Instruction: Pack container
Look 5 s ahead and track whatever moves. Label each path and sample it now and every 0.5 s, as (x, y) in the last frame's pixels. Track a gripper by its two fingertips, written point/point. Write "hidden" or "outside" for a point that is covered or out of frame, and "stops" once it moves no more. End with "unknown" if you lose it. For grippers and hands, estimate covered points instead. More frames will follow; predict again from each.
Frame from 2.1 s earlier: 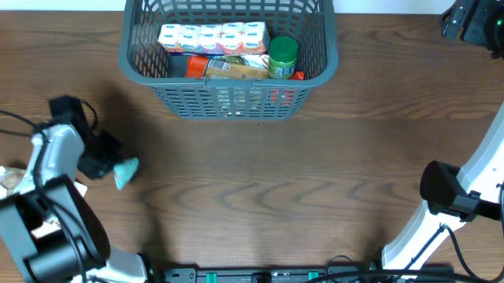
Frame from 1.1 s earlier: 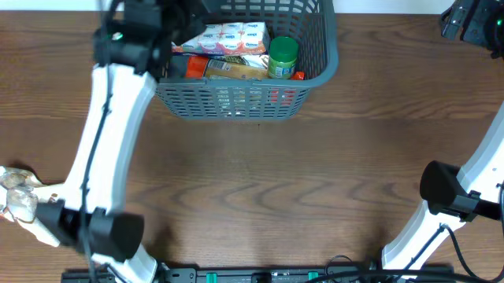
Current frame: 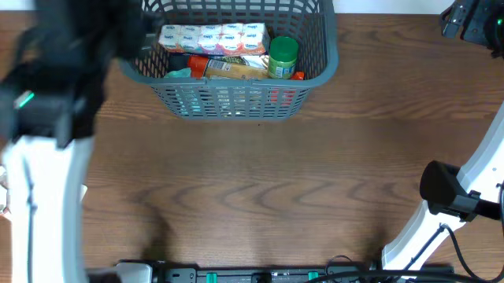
white and brown snack pouch: (38, 204) (38, 204) (38, 204) (38, 204) (38, 203) (43, 199) (56, 180) (75, 96) (155, 46) (200, 48) (212, 63)
left gripper: (143, 22)/(142, 50) outside outside (11, 172)/(32, 189) (18, 181)/(36, 193) (29, 182)/(37, 190) (44, 158)/(48, 168) (63, 78)/(68, 94) (151, 31)/(154, 47) (198, 36)/(201, 50) (208, 55)/(212, 68)

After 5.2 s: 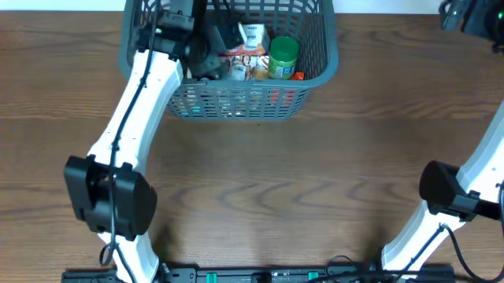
left gripper: (211, 61)/(216, 74) (91, 35)/(137, 49) (61, 96)/(131, 94) (74, 132)/(139, 133) (83, 155)/(144, 157) (87, 156)/(145, 159) (87, 156)/(145, 158) (87, 156)/(145, 157) (87, 156)/(144, 156) (87, 156)/(144, 156) (90, 159)/(147, 161)
right gripper: (443, 17)/(488, 38) (373, 8)/(432, 19) (364, 36)/(425, 42) (352, 101)/(412, 105) (344, 149)/(403, 152) (343, 169)/(399, 170) (347, 174)/(404, 175) (344, 168)/(401, 169) (341, 156)/(396, 153) stops

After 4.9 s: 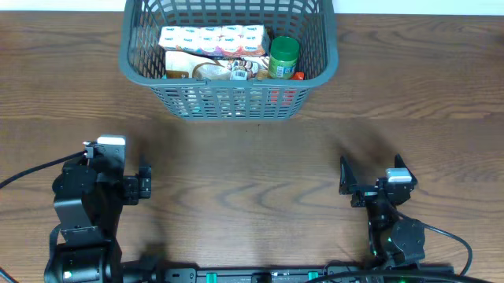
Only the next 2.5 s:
left gripper: (87, 156)/(144, 157) (103, 171)/(159, 178) (115, 167)/(170, 175) (123, 150)/(175, 155) (129, 156)/(178, 159) (130, 156)/(177, 159)

